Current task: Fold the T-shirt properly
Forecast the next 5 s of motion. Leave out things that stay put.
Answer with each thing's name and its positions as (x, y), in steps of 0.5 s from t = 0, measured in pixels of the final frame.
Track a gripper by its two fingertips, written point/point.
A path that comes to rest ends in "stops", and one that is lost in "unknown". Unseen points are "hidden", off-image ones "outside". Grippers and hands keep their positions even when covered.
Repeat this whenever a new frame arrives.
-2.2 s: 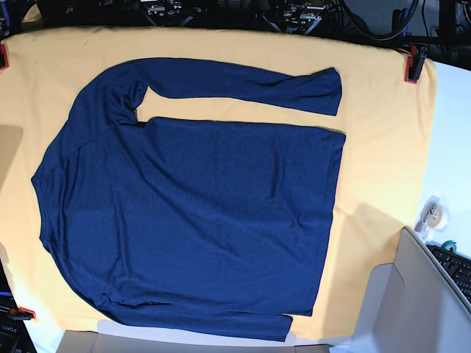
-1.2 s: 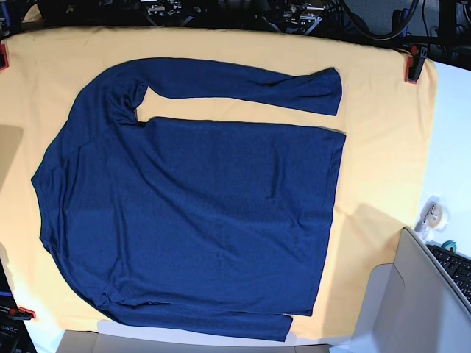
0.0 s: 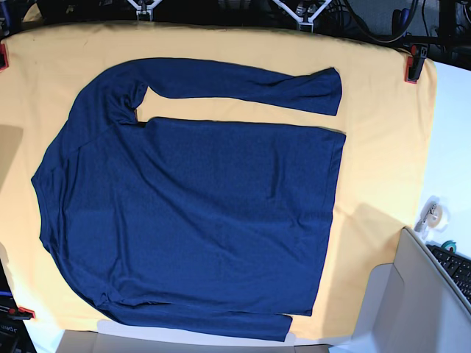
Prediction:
robot's left gripper: (290, 8)/(290, 8) outside outside (285, 1)/(285, 1) (282, 44)/(282, 44) (288, 74)/(279, 72) (288, 79)/(276, 76) (291, 80)/(279, 76) (291, 79)/(279, 76) (292, 80)/(280, 76) (334, 94)/(324, 94)
robot's right gripper: (154, 0)/(153, 0) outside outside (87, 28)/(87, 28) (85, 71)/(85, 71) (71, 96)/(69, 93) (85, 98)/(85, 92) (90, 74)/(90, 67) (94, 79)/(94, 72) (113, 89)/(112, 82) (117, 84)/(117, 83)

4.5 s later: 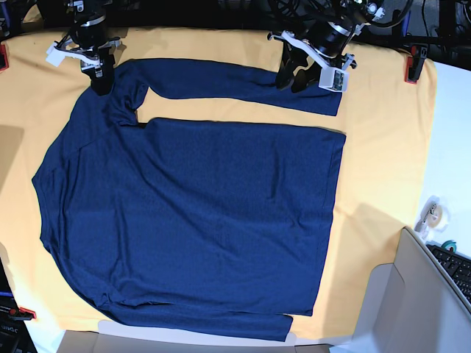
navy long-sleeved T-shirt: (188, 204) (188, 204) (188, 204) (188, 204) (188, 204) (188, 204) (187, 204) (187, 210) (188, 220) stops
robot's left gripper: (292, 80)/(280, 76) (334, 94)/(324, 94) (356, 95)/(349, 98) (355, 89)/(347, 92) (343, 83)/(334, 86) (340, 84)/(331, 87) (323, 84)/(323, 84) (315, 120)/(315, 120) (321, 160)/(320, 159) (330, 179)/(329, 179) (336, 166)/(330, 167)
robot's right gripper: (113, 89)/(112, 82) (117, 84)/(117, 83) (112, 82)/(112, 81) (112, 82)/(112, 81) (112, 82)/(112, 82) (112, 82)/(112, 82) (111, 83)/(111, 83) (94, 104)/(94, 103) (98, 144)/(98, 144) (86, 156)/(86, 156) (95, 148)/(90, 143)

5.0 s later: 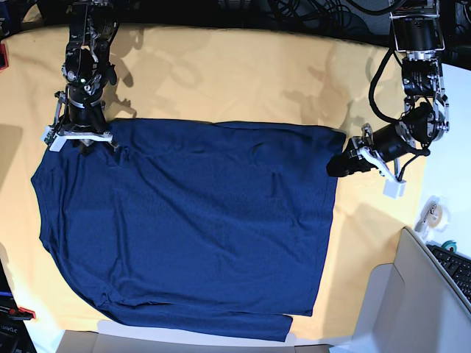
robot's left gripper: (336, 166)/(330, 167) (337, 163)/(331, 164) (337, 159)/(331, 160) (337, 154)/(330, 155) (337, 151)/(330, 152) (337, 151)/(330, 152) (337, 151)/(330, 152) (346, 147)/(338, 149) (351, 141)/(342, 143) (333, 140)/(324, 142) (323, 141)/(314, 143)
robot's right gripper: (95, 148)/(90, 143) (113, 151)/(99, 139) (89, 133)/(77, 119) (63, 126)/(60, 102) (75, 141)/(77, 119) (81, 150)/(82, 128) (86, 142)/(86, 131) (93, 137)/(93, 135) (96, 141)/(96, 139) stops

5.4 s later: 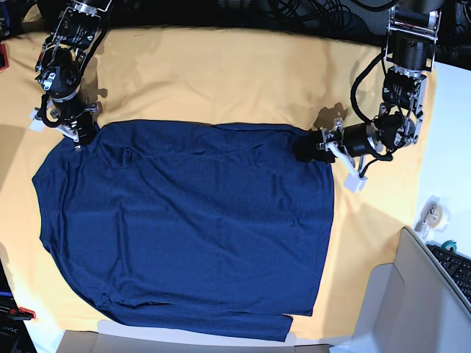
navy long-sleeved T-shirt: (188, 221) (188, 221) (187, 235) (186, 247) stops
robot's left gripper: (310, 141)/(301, 142) (305, 143)/(304, 143) (317, 183)/(317, 183) (330, 210)/(329, 210) (322, 199)/(322, 199) (324, 195)/(317, 196) stops
robot's right gripper: (99, 141)/(98, 140) (99, 144)/(99, 142) (88, 177)/(88, 175) (79, 204)/(78, 202) (85, 191)/(84, 189) (84, 191)/(83, 186) (74, 203)/(65, 182) (59, 179)/(55, 156) (54, 179)/(55, 156) (61, 194)/(62, 171) (67, 191)/(68, 178)

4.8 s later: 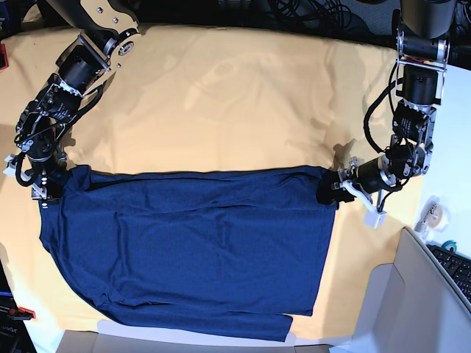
navy long-sleeved T-shirt: (187, 247) (187, 247) (188, 247) (187, 247) (187, 247) (187, 246) (185, 232) (180, 200) (178, 166) (177, 152) (177, 144)
robot's left gripper: (326, 193)/(319, 194) (326, 193)/(319, 194) (337, 184)/(329, 186) (323, 181)/(315, 183) (316, 181)/(311, 182) (331, 178)/(330, 178) (333, 168)/(332, 168) (347, 138)/(346, 138) (366, 98)/(366, 98) (359, 72)/(359, 72) (353, 56)/(353, 56)
robot's right gripper: (65, 198)/(66, 175) (71, 182)/(71, 180) (72, 182)/(72, 180) (72, 182)/(72, 180) (75, 182)/(75, 181) (69, 179)/(69, 177) (60, 168)/(60, 167) (40, 128)/(40, 126) (37, 77)/(37, 76) (31, 65)/(31, 64) (27, 65)/(26, 64)

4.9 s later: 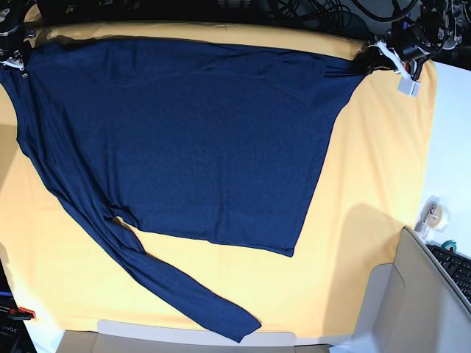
robot's left gripper: (356, 56)/(355, 56) (352, 56)/(352, 55) (353, 56)/(349, 55) (353, 56)/(349, 55) (348, 52)/(341, 50) (349, 54)/(342, 51) (384, 75)/(375, 73) (371, 143)/(361, 139) (345, 186)/(338, 184) (339, 169)/(331, 167) (338, 165)/(330, 163)
robot's right gripper: (27, 66)/(26, 64) (30, 60)/(29, 59) (45, 65)/(42, 55) (30, 68)/(26, 58) (22, 65)/(18, 55) (24, 68)/(20, 58) (22, 80)/(18, 70) (34, 153)/(31, 143) (44, 214)/(35, 209) (76, 199)/(66, 200) (65, 200)/(56, 201)

